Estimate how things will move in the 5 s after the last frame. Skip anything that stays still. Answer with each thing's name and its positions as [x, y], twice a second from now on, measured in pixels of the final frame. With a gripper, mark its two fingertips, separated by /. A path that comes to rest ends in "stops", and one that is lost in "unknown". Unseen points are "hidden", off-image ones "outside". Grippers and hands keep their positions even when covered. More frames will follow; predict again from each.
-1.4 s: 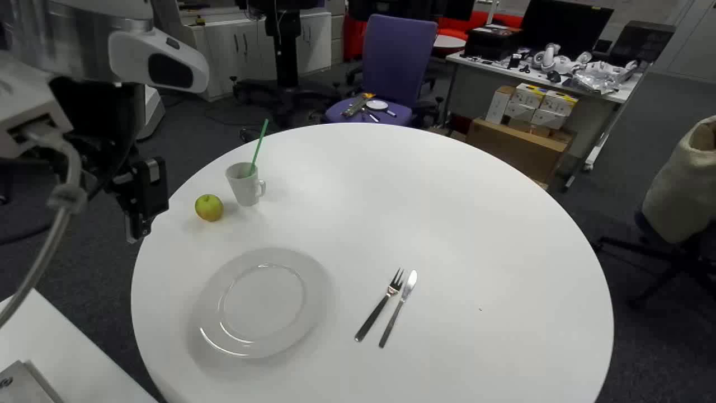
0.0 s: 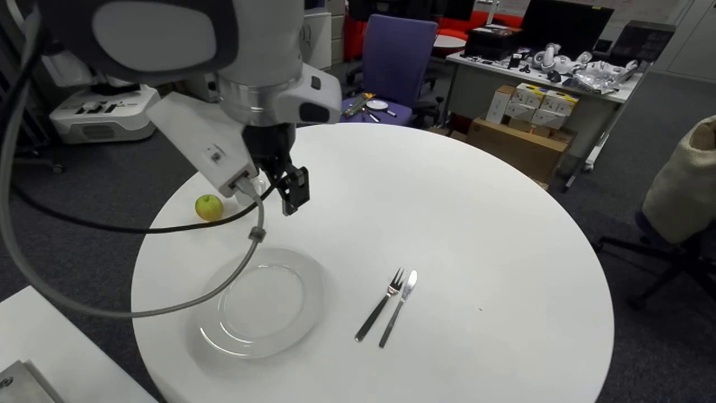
gripper: [290, 213]/[255, 180] [328, 233]/[299, 200] [328, 233]/[299, 200] [345, 229]/[322, 197] [376, 246]/[354, 220] [397, 276]/[369, 255] [397, 287]/[366, 267] [397, 290]/[366, 269] [392, 303]/[361, 283] [394, 313]/[362, 293] [392, 319]/[374, 307]

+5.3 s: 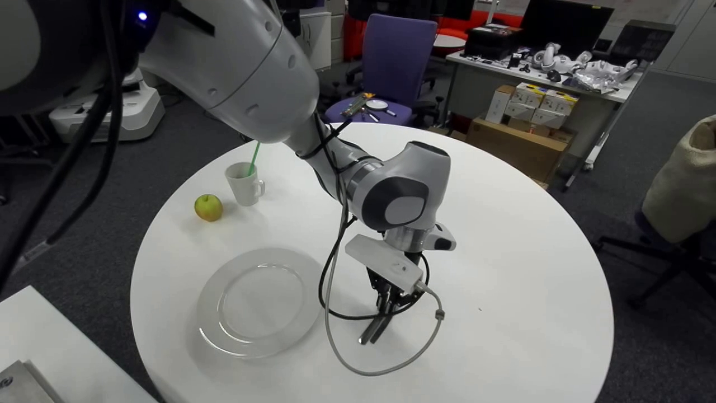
metal fork: [387, 308] [383, 301] [379, 295] [373, 290] [371, 289] [372, 288] [372, 283] [372, 278] [371, 279] [368, 285] [369, 286]
gripper: [389, 315]/[382, 310] [386, 311]/[382, 308] [384, 301]/[380, 298] [375, 295]/[371, 292] [377, 300]/[360, 286] [367, 302]/[352, 289] [353, 297]/[348, 293] [358, 295]/[353, 291] [370, 288]/[364, 284] [364, 303]/[358, 299] [370, 309]/[364, 305]

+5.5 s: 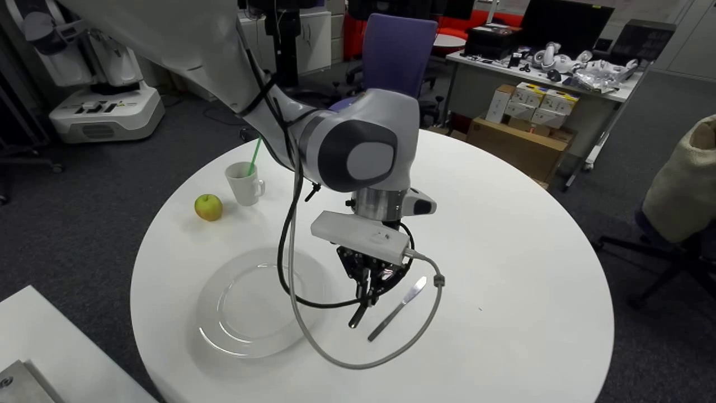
metal fork: [370, 287] [356, 276] [342, 266] [302, 264] [256, 265] [250, 259] [254, 267] [257, 274] stops
gripper: [371, 305]/[364, 302] [372, 305]/[365, 302] [362, 286]/[355, 285] [292, 282]/[285, 281] [249, 283]/[244, 280] [242, 274]/[237, 271] [246, 281]/[241, 278] [251, 288]/[246, 286] [252, 293]/[247, 290] stops

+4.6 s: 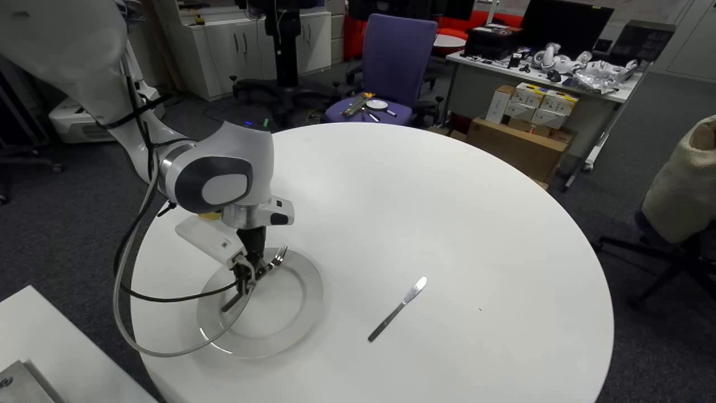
gripper: [248, 293]/[244, 290] [248, 294]/[243, 291] [251, 298]/[239, 291] [260, 292]/[231, 277] [256, 281]/[232, 271] [241, 290]/[231, 286] [235, 296]/[226, 292] [232, 299]/[225, 296] [232, 302]/[225, 299] [232, 305]/[226, 302] [232, 309]/[226, 306]

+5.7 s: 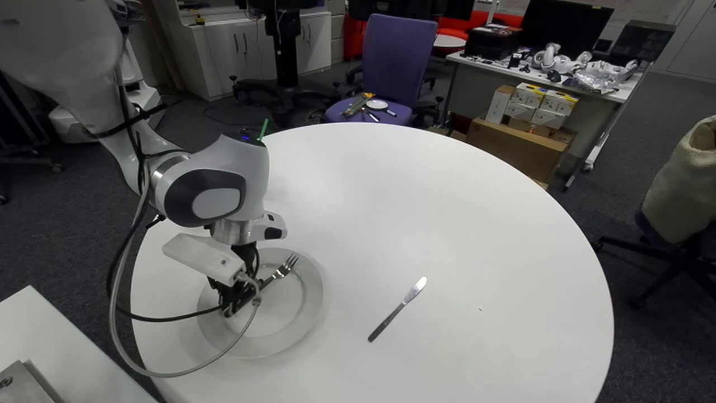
gripper: [235, 312]/[227, 308] [237, 316]/[230, 313] [238, 317]/[230, 313] [242, 321]/[222, 311] [241, 312]/[209, 299] [261, 319]/[231, 302] [270, 317]/[261, 311] [270, 313]/[270, 312] [271, 313]/[271, 313] [276, 310]/[275, 309] [282, 304]/[282, 304]

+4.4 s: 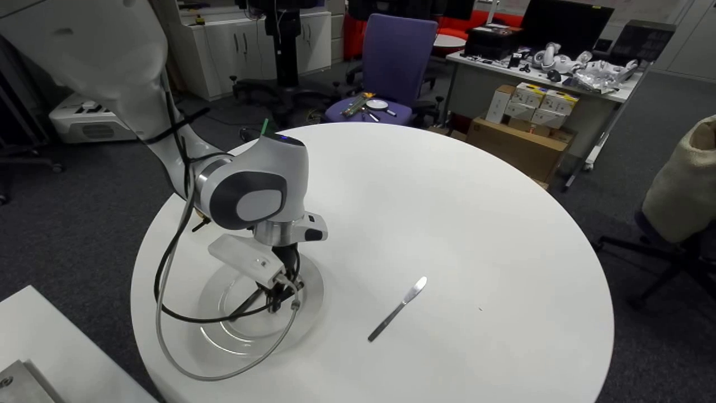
gripper: [274, 311]/[274, 310] [281, 305]/[281, 305] [292, 297]/[291, 297] [304, 289]/[303, 289] [307, 283]/[306, 282] [301, 274]/[300, 274] [303, 272]/[302, 272] [310, 266]/[310, 266] [310, 264]/[310, 263] [307, 267]/[307, 267] [305, 276]/[305, 275]

